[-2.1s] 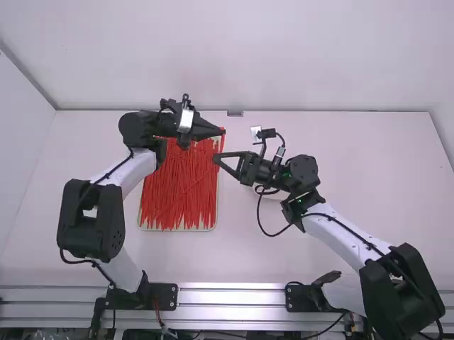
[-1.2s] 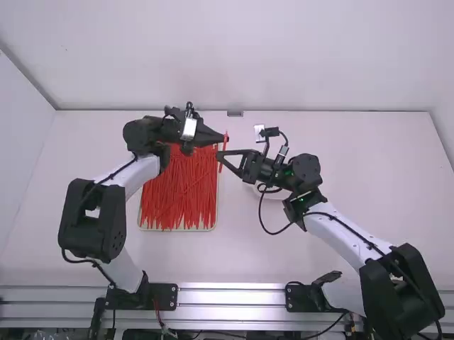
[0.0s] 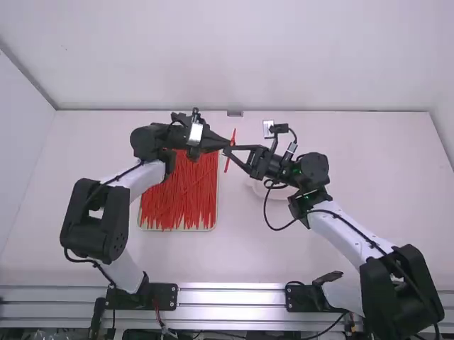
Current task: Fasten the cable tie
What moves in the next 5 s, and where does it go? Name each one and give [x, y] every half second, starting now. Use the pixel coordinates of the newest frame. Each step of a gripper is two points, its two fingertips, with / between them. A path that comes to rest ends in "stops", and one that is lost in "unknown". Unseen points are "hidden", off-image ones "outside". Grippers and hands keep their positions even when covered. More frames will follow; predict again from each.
red cable tie: [230, 152] [228, 154] [227, 156] [227, 159] [229, 164] [231, 167] [231, 167] [231, 168] [232, 169] [238, 171] [239, 166]
robot's left gripper: [234, 145]/[234, 145] [236, 146]/[236, 146] [236, 148]/[236, 148] [226, 147]/[226, 147] [235, 156]/[235, 156] [236, 158]/[236, 158] [237, 159]/[237, 159] [237, 159]/[237, 159] [237, 159]/[237, 159] [242, 170]/[242, 170] [239, 184]/[239, 184]
robot's right gripper: [226, 148]/[226, 148] [232, 147]/[232, 147] [233, 150]/[233, 150] [233, 149]/[233, 148] [234, 148]/[235, 146] [236, 148]/[238, 143] [234, 150]/[235, 142] [233, 146]/[233, 146] [235, 145]/[235, 145] [242, 142]/[242, 142] [239, 136]/[239, 136]

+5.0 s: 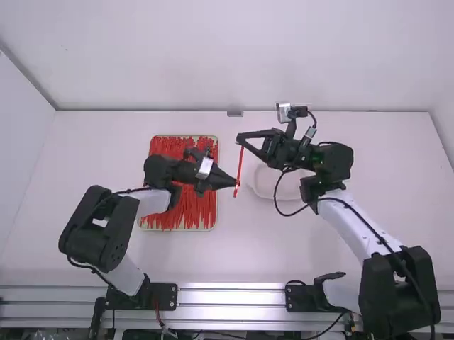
red cable tie: [239, 166] [240, 162] [239, 155] [232, 141] [230, 126] [233, 121] [236, 121] [238, 121] [253, 116] [279, 100] [290, 95]
robot's left gripper: [239, 184]/[239, 184] [238, 193]/[238, 193] [236, 196]/[236, 196] [226, 175]/[226, 175] [224, 158]/[224, 158] [230, 158]/[230, 158] [231, 157]/[231, 157] [233, 157]/[233, 159] [215, 122]/[216, 150] [197, 105]/[201, 115] [180, 114]/[200, 112]
robot's right gripper: [239, 136]/[239, 136] [240, 132]/[240, 132] [242, 129]/[240, 121] [245, 147]/[240, 133] [243, 159]/[240, 147] [237, 151]/[238, 141] [228, 150]/[229, 143] [227, 147]/[227, 147] [239, 143]/[239, 143] [268, 123]/[268, 123] [281, 113]/[281, 113]

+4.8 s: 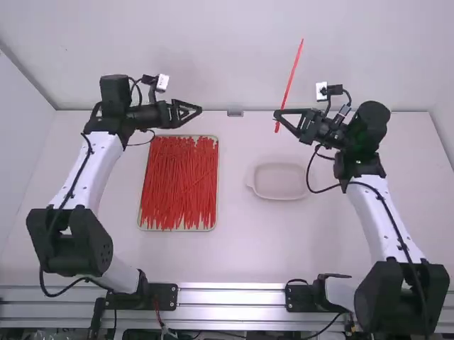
red cable tie: [289, 89] [291, 106] [295, 120] [295, 126] [294, 128] [294, 129] [294, 129] [293, 131] [291, 136] [287, 141] [279, 149]
robot's left gripper: [189, 111]/[201, 110] [166, 126]/[193, 124] [162, 150]/[189, 147] [157, 163]/[185, 160] [157, 164]/[184, 160] [157, 164]/[185, 161] stops
robot's right gripper: [276, 113]/[276, 113] [285, 120]/[285, 120] [293, 138]/[293, 138] [293, 146]/[293, 146] [292, 148]/[292, 148] [292, 148]/[292, 148] [292, 148]/[292, 148] [291, 149]/[291, 149] [289, 153]/[289, 153] [286, 157]/[286, 157] [279, 167]/[279, 167]

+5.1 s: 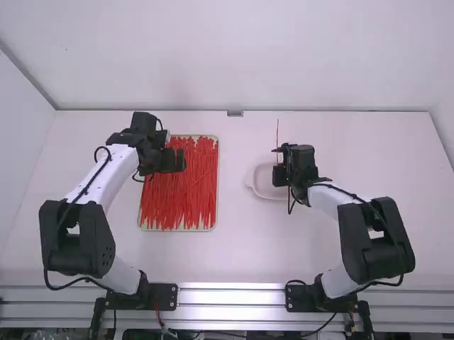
red cable tie: [277, 151] [275, 152] [272, 159] [270, 170] stops
robot's right gripper: [277, 168]/[277, 168] [274, 169]/[274, 169] [274, 169]/[274, 169] [266, 169]/[284, 167] [264, 168]/[290, 165] [266, 154]/[292, 151] [278, 151]/[309, 148] [281, 152]/[313, 149] stops

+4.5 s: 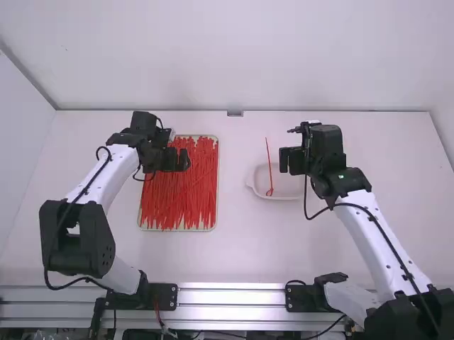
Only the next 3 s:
robot's left gripper: [164, 166]/[190, 165] [163, 164]/[188, 163] [153, 161]/[174, 162] [147, 162]/[160, 163] [150, 182]/[152, 183] [153, 204]/[153, 204] [151, 200]/[151, 200]
robot's right gripper: [281, 152]/[313, 149] [283, 150]/[313, 147] [317, 146]/[342, 147] [325, 166]/[338, 166] [324, 191]/[326, 191] [323, 197]/[323, 197] [326, 194]/[326, 194]

